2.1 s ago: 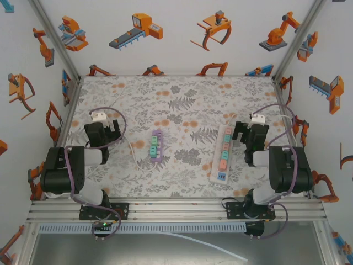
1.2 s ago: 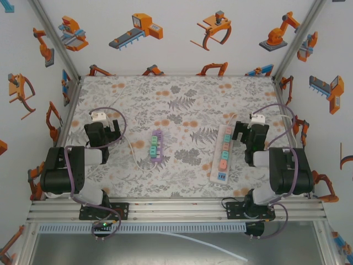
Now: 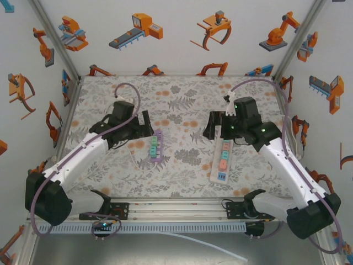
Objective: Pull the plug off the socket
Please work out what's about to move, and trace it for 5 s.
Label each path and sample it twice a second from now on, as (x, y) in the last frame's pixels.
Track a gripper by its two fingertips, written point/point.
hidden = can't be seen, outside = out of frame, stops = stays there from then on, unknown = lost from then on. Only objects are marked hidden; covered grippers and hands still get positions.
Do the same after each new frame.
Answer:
purple power strip: (157, 146) (157, 146) (161, 143) (167, 136) (178, 124) stops
green plug: (154, 141) hidden hidden hidden hidden hidden hidden (178, 119) stops
teal plug: (153, 152) (153, 152) (155, 147) (159, 137) (168, 119) stops
robot's left gripper: (132, 126)/(151, 123) (149, 136)/(167, 139) (157, 139)/(166, 140) (168, 125)/(174, 131) (186, 118)/(186, 126) (185, 119)/(184, 130) (185, 110)/(184, 128) (172, 92)/(180, 112) (141, 96)/(161, 102) (140, 123)/(153, 119) (148, 124)/(156, 121)
robot's right gripper: (205, 123)/(224, 124) (204, 126)/(222, 127) (205, 125)/(224, 127) (209, 123)/(228, 125) (216, 125)/(235, 128) (220, 129)/(240, 132) (219, 126)/(238, 129) (202, 107)/(221, 101) (182, 118)/(187, 99) (175, 120)/(175, 107) (171, 118)/(171, 113)

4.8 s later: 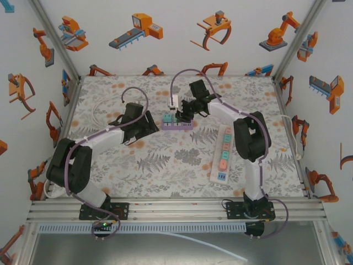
green plug: (178, 119) (178, 119) (178, 118) (178, 116) (180, 111) (194, 103) (206, 103) (203, 106) hidden hidden hidden
robot's left gripper: (146, 126)/(155, 122) (150, 119)/(158, 116) (154, 118)/(161, 115) (155, 118)/(161, 116) (154, 120)/(161, 118) (157, 110)/(165, 109) (157, 120)/(171, 128) (153, 123)/(168, 131) (151, 123)/(166, 130) (138, 124)/(156, 124) (133, 125)/(150, 120)
robot's right gripper: (172, 119)/(172, 111) (171, 118)/(171, 113) (171, 118)/(171, 113) (170, 114)/(170, 109) (171, 111)/(172, 106) (195, 86)/(200, 85) (209, 94)/(212, 97) (206, 96)/(209, 100) (207, 100)/(213, 105) (194, 85)/(202, 84) (167, 122)/(167, 112)

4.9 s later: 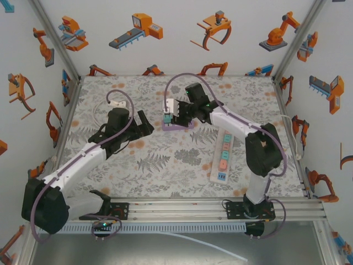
teal plug: (168, 119) (168, 119) (168, 119) (168, 119) (168, 118) (168, 117) (180, 111) (195, 103) (202, 103) (196, 108) (193, 109)
robot's left gripper: (132, 125)/(149, 120) (136, 127)/(152, 122) (148, 122)/(159, 119) (153, 122)/(161, 118) (153, 122)/(161, 118) (153, 121)/(161, 118) (150, 118)/(159, 115) (154, 106)/(164, 106) (158, 116)/(172, 127) (157, 118)/(171, 129) (155, 120)/(170, 130)
robot's right gripper: (169, 121)/(169, 110) (163, 121)/(162, 113) (162, 120)/(161, 115) (162, 120)/(161, 115) (162, 120)/(162, 114) (162, 118)/(162, 112) (165, 98)/(167, 93) (202, 80)/(207, 81) (207, 94)/(210, 97) (198, 96)/(202, 99) (195, 99)/(199, 102)

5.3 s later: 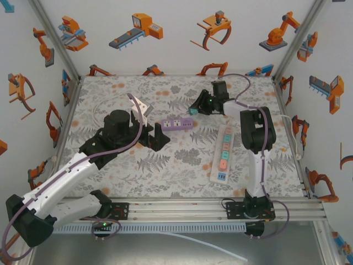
white power strip: (222, 154) (222, 154) (222, 154) (222, 154) (216, 155) (210, 156) (188, 153) (177, 152) stops
pink plug: (228, 131) (228, 131) (228, 131) (228, 131) (227, 134) (225, 137) (206, 142) (197, 145) stops
teal plug: (227, 139) (227, 139) (227, 139) hidden hidden hidden (188, 147) stops
pink plug: (226, 146) (226, 146) (226, 146) hidden hidden hidden (179, 149) stops
teal plug: (225, 155) (225, 155) (225, 155) hidden hidden hidden (169, 151) stops
coral plug: (223, 165) (223, 165) (223, 165) hidden hidden hidden hidden hidden hidden (160, 152) (160, 152)
robot's left gripper: (154, 120)/(170, 130) (160, 123)/(176, 131) (203, 143)/(222, 153) (218, 150)/(236, 160) (219, 152)/(236, 163) (210, 154)/(221, 164) (180, 149)/(183, 161) (175, 146)/(174, 164) (171, 119)/(177, 141) (124, 116)/(144, 117) (132, 138)/(150, 133)
robot's right gripper: (195, 100)/(200, 104) (218, 83)/(224, 87) (242, 106)/(249, 112) (256, 107)/(268, 118) (258, 108)/(271, 119) (259, 108)/(272, 118) (261, 108)/(275, 118) (255, 114)/(269, 123) (241, 107)/(256, 106) (199, 130)/(202, 115) (194, 143)/(193, 131)

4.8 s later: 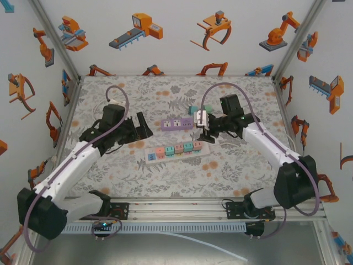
pink plug: (197, 146) (197, 146) (197, 146) (197, 145) (197, 145) (203, 134) (209, 121) (215, 108) (218, 104) (218, 105) (219, 108)
robot's left gripper: (131, 129)/(149, 124) (136, 143)/(150, 138) (140, 147)/(152, 144) (142, 147)/(153, 144) (141, 146)/(153, 144) (140, 146)/(152, 144) (140, 135)/(154, 134) (152, 122)/(165, 126) (155, 127)/(167, 137) (152, 129)/(164, 140) (149, 129)/(164, 138)
robot's right gripper: (193, 137)/(193, 124) (194, 147)/(192, 137) (192, 147)/(191, 140) (191, 147)/(190, 141) (191, 146)/(190, 140) (192, 143)/(191, 137) (192, 128)/(193, 122) (215, 96)/(220, 98) (225, 92)/(229, 95) (222, 96)/(225, 99) (222, 98)/(228, 104)

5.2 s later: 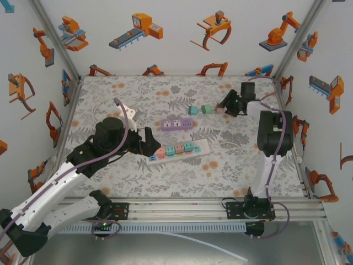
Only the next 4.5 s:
robot's left gripper: (142, 129)/(159, 135) (131, 129)/(151, 130) (129, 137)/(147, 135) (129, 146)/(148, 143) (131, 150)/(148, 148) (137, 151)/(150, 149) (138, 150)/(151, 148) (138, 149)/(152, 147) stops
robot's right gripper: (224, 100)/(230, 105) (224, 86)/(232, 88) (191, 122)/(195, 111) (188, 147)/(187, 135) (184, 152)/(182, 142) (183, 149)/(182, 143) (183, 148)/(182, 142) (183, 147)/(183, 141) (183, 144)/(183, 139) (183, 142)/(183, 137)

